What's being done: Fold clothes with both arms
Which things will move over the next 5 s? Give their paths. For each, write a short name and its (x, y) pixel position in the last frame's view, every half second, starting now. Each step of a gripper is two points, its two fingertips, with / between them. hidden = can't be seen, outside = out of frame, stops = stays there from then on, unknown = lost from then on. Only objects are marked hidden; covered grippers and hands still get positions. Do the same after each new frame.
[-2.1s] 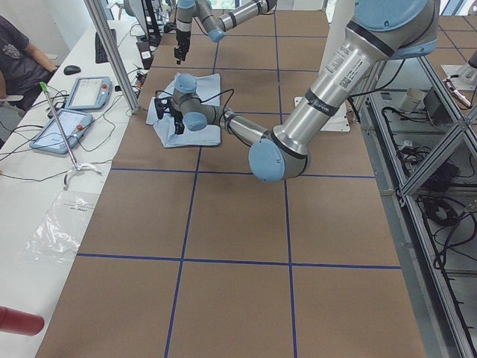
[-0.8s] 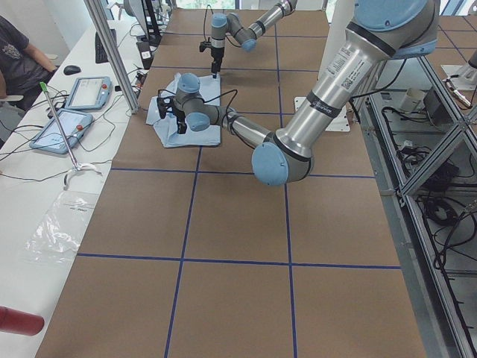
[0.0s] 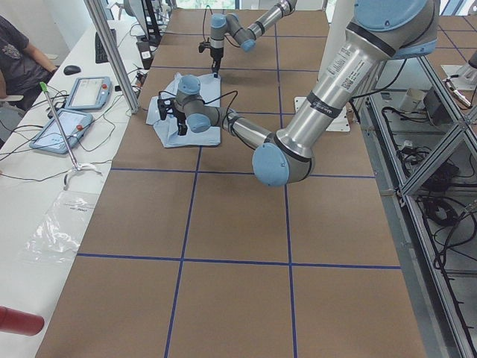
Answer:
light blue shirt: (189, 112) (206, 101) (223, 89) (237, 84) (247, 84) (257, 84) (256, 84) (254, 85) (252, 85) (251, 86) (249, 87)
robot's left gripper: (180, 134)/(176, 117) (180, 133)/(176, 117) (180, 130)/(176, 114) (183, 130)/(179, 113) (186, 128)/(182, 111) (206, 119)/(203, 102) (232, 114)/(226, 99) (240, 116)/(234, 103) (243, 119)/(238, 106) (241, 116)/(239, 111) (239, 112)/(239, 112)
robot's right gripper: (216, 78)/(216, 77) (224, 71)/(224, 71) (252, 56)/(252, 56) (288, 58)/(288, 58) (303, 62)/(301, 60) (283, 61)/(280, 58) (260, 50)/(259, 48) (255, 49)/(254, 48) (254, 49)/(253, 47) stops

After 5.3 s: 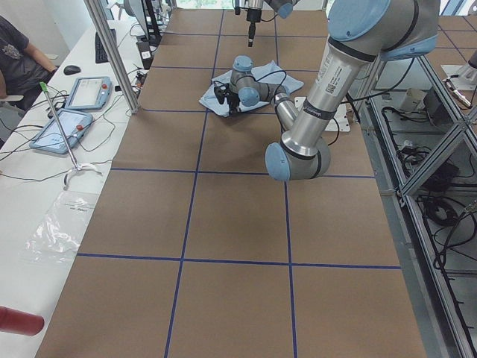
light blue shirt: (248, 88) (236, 96) (224, 105) (219, 108) (217, 110) stops
robot's left gripper: (230, 114)/(230, 114) (203, 123)/(203, 123) (180, 123)/(180, 123) (169, 123)/(169, 123) (165, 125)/(165, 119) (171, 126)/(171, 109) (199, 110)/(198, 93) (214, 107)/(213, 90) (217, 108)/(216, 91) (220, 109)/(219, 92) (221, 109)/(220, 92)
robot's right gripper: (250, 48)/(250, 46) (248, 48)/(248, 47) (246, 49)/(247, 47) (245, 50)/(246, 48) (245, 55)/(246, 52) (242, 67)/(242, 63) (246, 86)/(244, 78) (254, 101)/(250, 91) (256, 105)/(251, 94) (253, 102)/(248, 91) (250, 91)/(245, 80)

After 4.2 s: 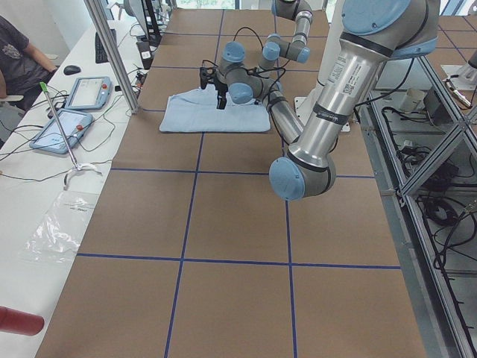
robot's left gripper: (218, 108)/(217, 91) (220, 109)/(219, 92) (222, 108)/(221, 91) (227, 108)/(226, 91) (249, 114)/(246, 98) (266, 124)/(262, 111) (266, 132)/(261, 120) (267, 133)/(263, 122) (269, 132)/(266, 123) stops
robot's right gripper: (256, 104)/(251, 93) (250, 99)/(245, 88) (252, 82)/(247, 71) (252, 77)/(247, 67) stops

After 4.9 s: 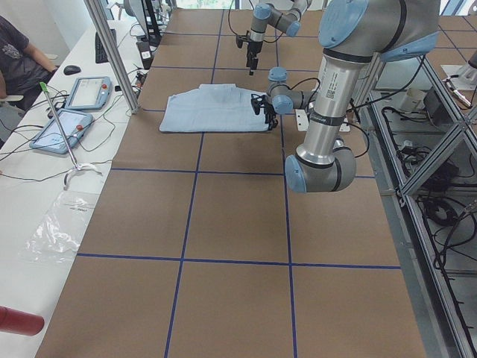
robot's left gripper: (270, 130)/(267, 124) (268, 131)/(265, 124) (268, 130)/(266, 125) (266, 126)/(266, 126) (264, 122)/(264, 121) (264, 120)/(264, 120) stops
robot's right gripper: (251, 76)/(248, 68) (251, 76)/(248, 68) (251, 76)/(248, 68) (251, 76)/(248, 68) (254, 80)/(254, 74) (258, 90)/(264, 84) (259, 95)/(268, 88) (261, 99)/(270, 91) stops

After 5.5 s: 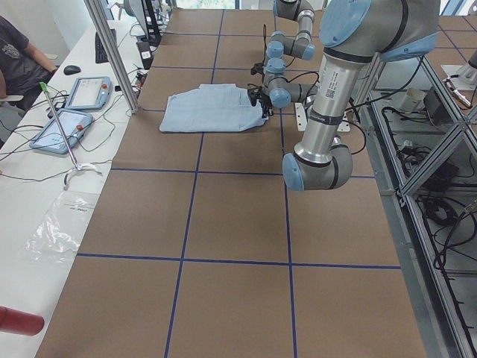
light blue shirt: (215, 110) (215, 110) (215, 110) (215, 109) (215, 109) (216, 108) (217, 107) (228, 106) (238, 106) (236, 108) (233, 111)
robot's left gripper: (264, 118)/(264, 117) (264, 118)/(264, 118) (264, 118)/(264, 118) (263, 118)/(263, 118) (263, 118)/(263, 117) (264, 114)/(264, 114) (268, 107)/(268, 107) (280, 98)/(280, 98) (290, 87)/(290, 87) (279, 94)/(279, 94) (256, 96)/(256, 96)
robot's right gripper: (261, 103)/(270, 95) (261, 103)/(270, 95) (262, 103)/(268, 97) (263, 102)/(267, 98) (265, 100)/(266, 100) (265, 98)/(265, 98) (266, 91)/(266, 90) (273, 84)/(273, 84) (282, 75)/(282, 75) (268, 74)/(268, 74) (251, 76)/(251, 76)

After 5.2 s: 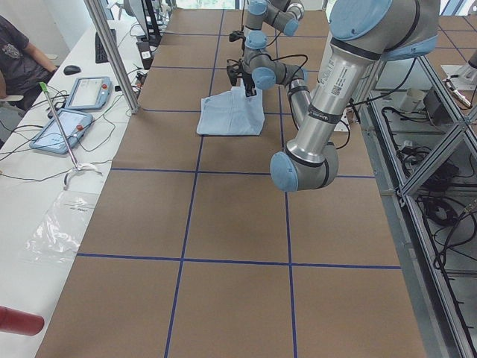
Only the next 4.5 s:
robot's left gripper: (247, 96)/(247, 96) (230, 100)/(230, 100) (218, 107)/(218, 107) (211, 111)/(211, 111) (208, 112)/(208, 112) (206, 115)/(204, 109) (199, 120)/(194, 105) (186, 130)/(185, 114) (178, 152)/(182, 135) (182, 176)/(190, 159)
robot's right gripper: (244, 76)/(244, 76) (226, 77)/(226, 77) (210, 87)/(210, 87) (206, 91)/(206, 91) (204, 94)/(204, 94) (200, 94)/(202, 93) (194, 89)/(202, 83) (189, 80)/(195, 72) (192, 53)/(194, 45) (206, 28)/(205, 20)

